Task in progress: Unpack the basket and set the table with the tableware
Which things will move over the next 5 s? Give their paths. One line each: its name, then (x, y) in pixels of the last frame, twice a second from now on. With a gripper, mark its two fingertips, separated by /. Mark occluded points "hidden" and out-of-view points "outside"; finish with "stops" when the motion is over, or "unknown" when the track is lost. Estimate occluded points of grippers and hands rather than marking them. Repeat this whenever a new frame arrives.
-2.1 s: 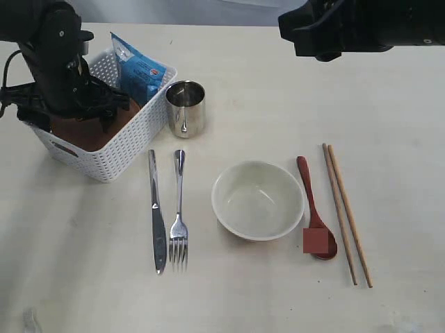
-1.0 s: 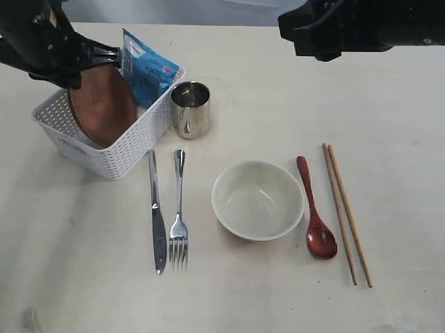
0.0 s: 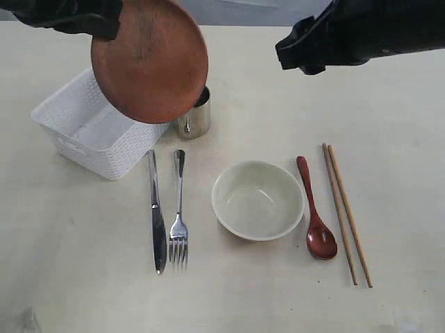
brown round plate: (149, 60) (175, 69) (201, 67) (226, 66) (250, 69) (268, 86) (286, 103) (288, 108) (290, 114) (289, 117) (288, 119)
robot's left gripper: (111, 33)/(119, 35) (145, 55)/(150, 55) (175, 48)/(178, 47) (202, 51)/(206, 50) (208, 47)/(212, 47) (178, 33)/(217, 36) (175, 26)/(215, 31) (176, 23)/(215, 28) (180, 25)/(218, 31) (179, 26)/(216, 38) (158, 30)/(196, 55)
robot's right gripper: (281, 51)/(317, 37) (280, 30)/(300, 27) (271, 46)/(282, 46) (265, 42)/(276, 42) (261, 41)/(265, 41) (281, 41)/(287, 43) (306, 89)/(311, 94) (304, 96)/(309, 100) (304, 98)/(316, 108) (300, 102)/(320, 116) (324, 68)/(349, 78)

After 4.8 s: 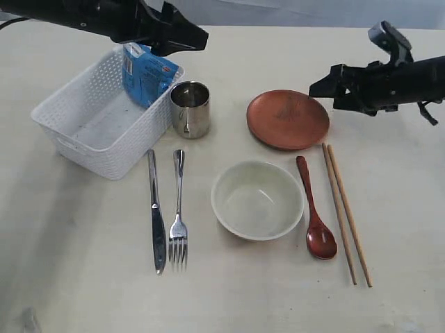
white plastic basket: (108, 114) (108, 114) (108, 114) (108, 114) (108, 114) (110, 112) (118, 104) stops
blue snack bag: (147, 71) (147, 71) (147, 71) (148, 72) (148, 75) (150, 74) (166, 53) (228, 17) (264, 44) (287, 83) (296, 94)
steel cup: (191, 110) (191, 110) (191, 110) (191, 110) (191, 110) (191, 110) (191, 110) (191, 110) (191, 110) (194, 109) (201, 105)
robot's left gripper: (171, 27)/(208, 45) (120, 18)/(160, 55) outside/(143, 49) outside/(128, 39) (155, 40)/(144, 82) (158, 59)/(150, 81) (147, 42)/(146, 44) outside (276, 42)/(277, 42) (281, 82)/(282, 81) (293, 84)/(294, 84)
robot's right gripper: (311, 89)/(335, 101) (326, 44)/(351, 52) (325, 42)/(350, 50) (324, 42)/(348, 50) (323, 41)/(347, 48) (322, 36)/(346, 45) (319, 35)/(342, 43) (323, 44)/(346, 49) (376, 37)/(397, 49) (371, 31)/(390, 45) (370, 29)/(387, 42)

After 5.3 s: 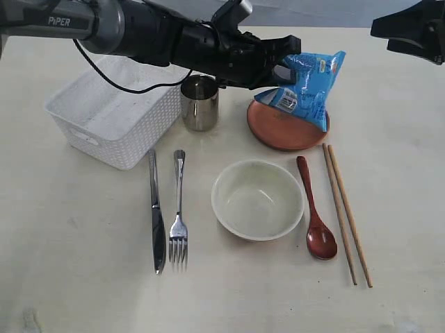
blue snack bag: (304, 87) (291, 106) (295, 107) (276, 109) (274, 110) (277, 110) (279, 110) (278, 110) (276, 111) stops
robot's left gripper: (298, 81)/(298, 81) (281, 89)/(308, 79) (294, 86)/(327, 74) (296, 37)/(336, 29) outside (225, 31)/(225, 31) (226, 24)/(226, 24) (226, 23)/(227, 23) (226, 23)/(226, 23) (226, 22)/(226, 22) (221, 30)/(221, 30)
robot's right gripper: (370, 28)/(387, 42) (370, 28)/(387, 42) (370, 25)/(386, 39) (345, 30)/(355, 38) (252, 82)/(252, 82) (265, 106)/(265, 106) (284, 111)/(284, 111) (285, 89)/(285, 89) (281, 109)/(281, 109) (292, 54)/(292, 54) (364, 134)/(364, 134)

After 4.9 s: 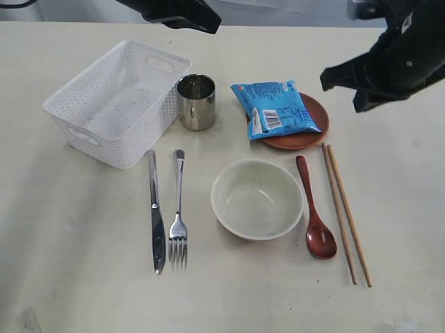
wooden chopstick: (350, 216) (350, 216) (350, 216) (352, 216) (361, 218) (351, 211) (275, 176) (254, 187) (254, 196) stops
robot's left gripper: (221, 29)/(221, 29) (222, 34)/(222, 34) (222, 34)/(222, 34) (222, 34)/(222, 34) (221, 35)/(221, 35) (219, 40)/(219, 40) (200, 41)/(200, 41) (182, 31)/(182, 31) stops
robot's right gripper: (359, 110)/(359, 110) (356, 184)/(375, 182) (345, 196)/(370, 194) (343, 199)/(367, 197) (345, 206)/(367, 204) (361, 192)/(367, 191) (261, 152)/(266, 153) (248, 177)/(253, 178) (248, 182)/(253, 183) (235, 179)/(263, 184) (312, 133)/(345, 131)

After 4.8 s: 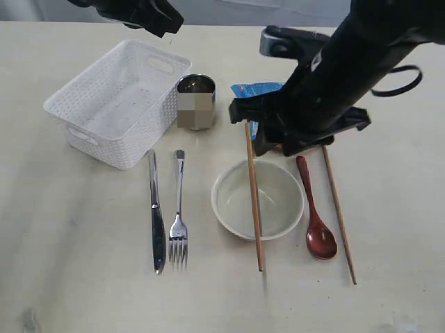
wooden chopstick: (340, 214) (340, 214) (340, 214) (340, 214) (343, 218) (333, 181) (280, 196) (269, 199) (264, 200) stops
robot's right gripper: (261, 148)/(292, 148) (341, 170)/(373, 170) (328, 189)/(357, 188) (325, 194)/(353, 193) (341, 197)/(344, 197) (324, 157)/(328, 158) (274, 174)/(277, 174) (262, 175)/(269, 176) (243, 167)/(281, 171) (232, 182)/(270, 183) (236, 192)/(274, 194)

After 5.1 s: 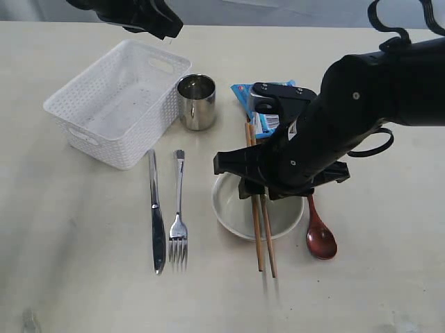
robot's left gripper: (181, 32)/(181, 32) (181, 32)/(181, 32) (181, 32)/(181, 32) (181, 33)/(181, 33) outside outside stops
robot's right gripper: (239, 193)/(270, 194) (247, 193)/(260, 194) (235, 184)/(262, 187) (232, 150)/(272, 153) (296, 25)/(341, 15) (301, 57)/(301, 56) (301, 57)/(301, 56) (396, 26)/(397, 26) outside outside outside

